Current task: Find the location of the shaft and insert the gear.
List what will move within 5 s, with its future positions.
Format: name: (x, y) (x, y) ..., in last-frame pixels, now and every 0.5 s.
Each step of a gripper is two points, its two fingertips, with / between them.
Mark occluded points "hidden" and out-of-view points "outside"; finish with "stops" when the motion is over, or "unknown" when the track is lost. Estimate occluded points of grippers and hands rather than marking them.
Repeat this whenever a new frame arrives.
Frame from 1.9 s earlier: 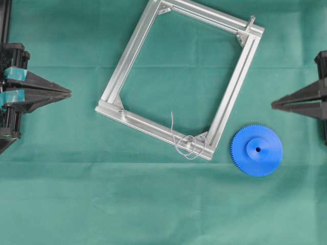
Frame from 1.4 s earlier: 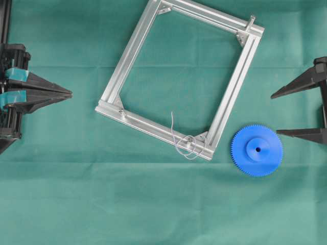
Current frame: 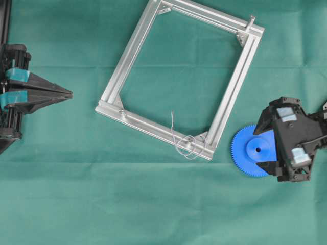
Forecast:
blue plastic gear: (256, 151) (256, 151) (256, 151) (256, 151) (256, 151) (256, 151) (258, 152) (252, 148) (237, 146) (209, 145) (204, 139)
robot's right gripper: (249, 170)/(250, 134) (254, 167)/(259, 133) (253, 168)/(258, 136) (249, 169)/(254, 138) (248, 169)/(254, 138) (251, 165)/(255, 142) (251, 165)/(256, 141) (242, 163)/(248, 137) (226, 162)/(231, 133) (196, 162)/(202, 134) (191, 150)/(198, 123)

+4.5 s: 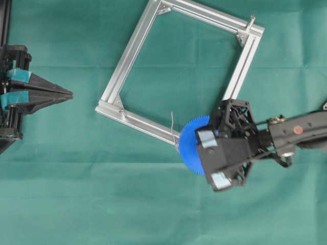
blue plastic gear: (208, 145) (204, 138) (199, 140) (193, 147) (184, 144) (184, 131) (194, 127) (201, 138) (194, 143) (188, 134) (191, 132)
robot's right gripper: (196, 161)/(202, 133) (191, 150)/(198, 124) (187, 152)/(194, 126) (179, 169)/(185, 141) (173, 159)/(178, 131) (169, 143)/(176, 116) (186, 141)/(194, 115) (193, 154)/(200, 127) (181, 160)/(187, 133) (175, 148)/(182, 122) (184, 146)/(191, 120)

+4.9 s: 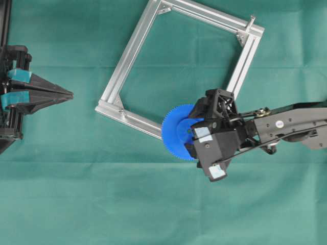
blue plastic gear: (190, 132) (194, 132) (192, 138) (191, 140) (191, 140) (190, 140) (190, 140) (189, 140) (190, 140) (190, 140) (187, 140)
robot's right gripper: (181, 146)/(188, 120) (186, 146)/(193, 120) (183, 156)/(189, 129) (179, 158)/(185, 131) (179, 158)/(185, 131) (179, 158)/(185, 131) (178, 159)/(184, 132) (180, 159)/(186, 132) (182, 158)/(188, 131) (180, 154)/(186, 128) (173, 155)/(180, 128)

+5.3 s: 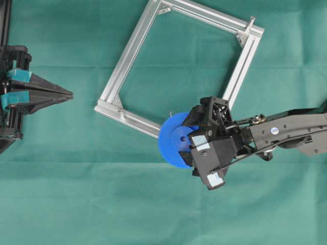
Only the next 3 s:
blue plastic gear: (185, 140) (195, 140) (194, 141) stops
robot's right gripper: (176, 156)/(182, 130) (186, 156)/(193, 131) (184, 158)/(191, 133) (184, 160)/(190, 134) stops

